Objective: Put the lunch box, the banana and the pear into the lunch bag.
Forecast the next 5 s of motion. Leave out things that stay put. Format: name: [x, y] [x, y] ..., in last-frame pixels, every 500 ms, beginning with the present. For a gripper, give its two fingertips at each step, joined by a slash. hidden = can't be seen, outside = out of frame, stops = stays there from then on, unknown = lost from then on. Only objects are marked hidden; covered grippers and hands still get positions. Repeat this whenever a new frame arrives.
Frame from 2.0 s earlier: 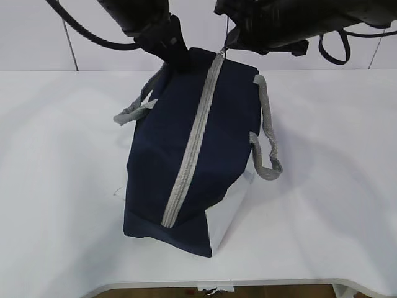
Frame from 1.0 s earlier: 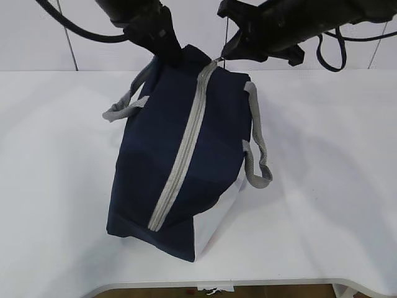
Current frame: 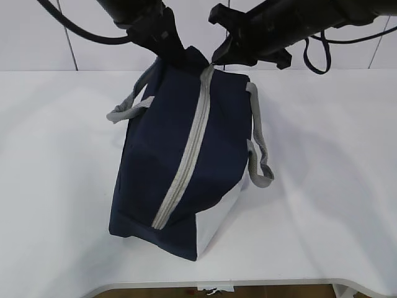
navy and white lunch bag: [183, 153] [184, 158] [184, 158] [185, 158] [185, 158] [185, 158] [183, 158] [180, 149] [176, 144] [168, 146] [168, 148]
robot's left gripper: [180, 58]/[180, 59] [181, 56]/[191, 61] [164, 49]/[182, 50] [160, 21]/[181, 17] [158, 58]/[179, 55] [161, 71]/[181, 68] [173, 86]/[179, 86] [170, 74]/[171, 74] [165, 58]/[166, 58] [164, 60]/[164, 60] [162, 61]/[162, 61]
robot's right gripper: [219, 59]/[219, 59] [220, 55]/[220, 55] [220, 51]/[220, 51] [220, 51]/[220, 51] [221, 51]/[221, 51] [221, 51]/[221, 51] [221, 51]/[221, 51] [222, 47]/[222, 47] [223, 53]/[223, 53] [221, 75]/[221, 75] [213, 64]/[213, 64]

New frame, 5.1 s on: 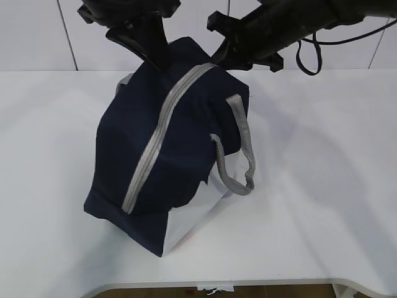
navy and white lunch bag: [169, 148] [172, 149] [171, 151] [172, 157] [168, 158] stops
robot's left gripper: [165, 61]/[165, 61] [166, 57]/[166, 57] [163, 59]/[163, 59] [167, 72]/[168, 72] [159, 75]/[160, 75] [152, 73]/[157, 74] [120, 56]/[147, 59] [13, 53]/[45, 61] outside outside outside
robot's right gripper: [214, 68]/[214, 68] [212, 91]/[212, 91] [212, 93]/[212, 93] [205, 87]/[220, 94] [225, 65]/[243, 66] [246, 38]/[265, 38] [283, 20]/[306, 20] [336, 14]/[362, 15] outside outside outside

